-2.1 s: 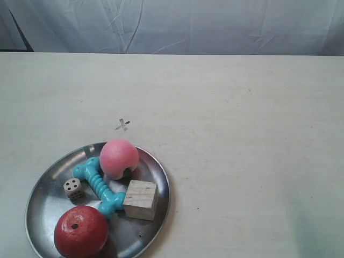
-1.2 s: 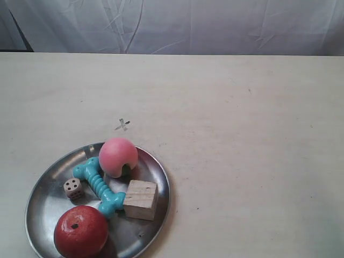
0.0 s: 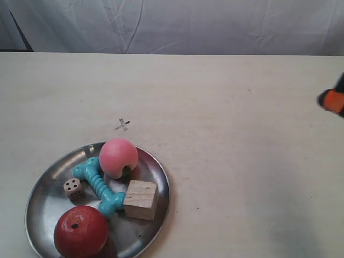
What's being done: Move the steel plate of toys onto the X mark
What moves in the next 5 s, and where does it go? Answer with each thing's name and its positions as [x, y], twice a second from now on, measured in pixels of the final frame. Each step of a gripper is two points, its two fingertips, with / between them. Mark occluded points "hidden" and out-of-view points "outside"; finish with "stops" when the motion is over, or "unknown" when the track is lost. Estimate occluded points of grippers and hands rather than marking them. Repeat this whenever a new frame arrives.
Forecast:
round steel plate: [98, 203] [98, 203] [98, 203] [98, 203] [98, 203] [98, 203] [100, 203] [105, 192] [102, 143] [120, 133] [119, 133]
robot's left gripper: outside [11, 168]/[11, 167] [28, 202]/[28, 201] [16, 210]/[33, 195] [16, 214]/[34, 199] [16, 213]/[34, 199] [35, 219]/[49, 209] [41, 216]/[44, 213] [45, 148]/[48, 146] [73, 133]/[75, 132] [65, 133]/[79, 125]
robot's right gripper: [320, 100]/[320, 100] [232, 163]/[232, 163] [215, 172]/[224, 172] [208, 185]/[224, 188] [180, 189]/[194, 192] [159, 189]/[174, 192] [160, 189]/[175, 192] [168, 190]/[170, 190] [163, 141]/[165, 141] [171, 134]/[173, 134] [166, 137]/[181, 140]

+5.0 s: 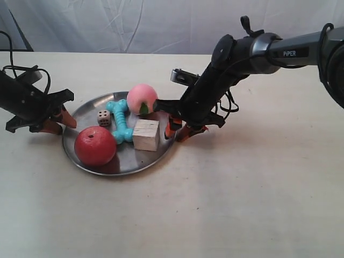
robot's left gripper: [65, 133]/[79, 125] [60, 114]/[73, 107] [41, 49]/[41, 49] outside outside outside outside outside outside outside outside
robot's right gripper: [166, 137]/[181, 140] [185, 117]/[194, 119] [205, 55]/[205, 55] outside [276, 76]/[276, 76] outside outside outside stops

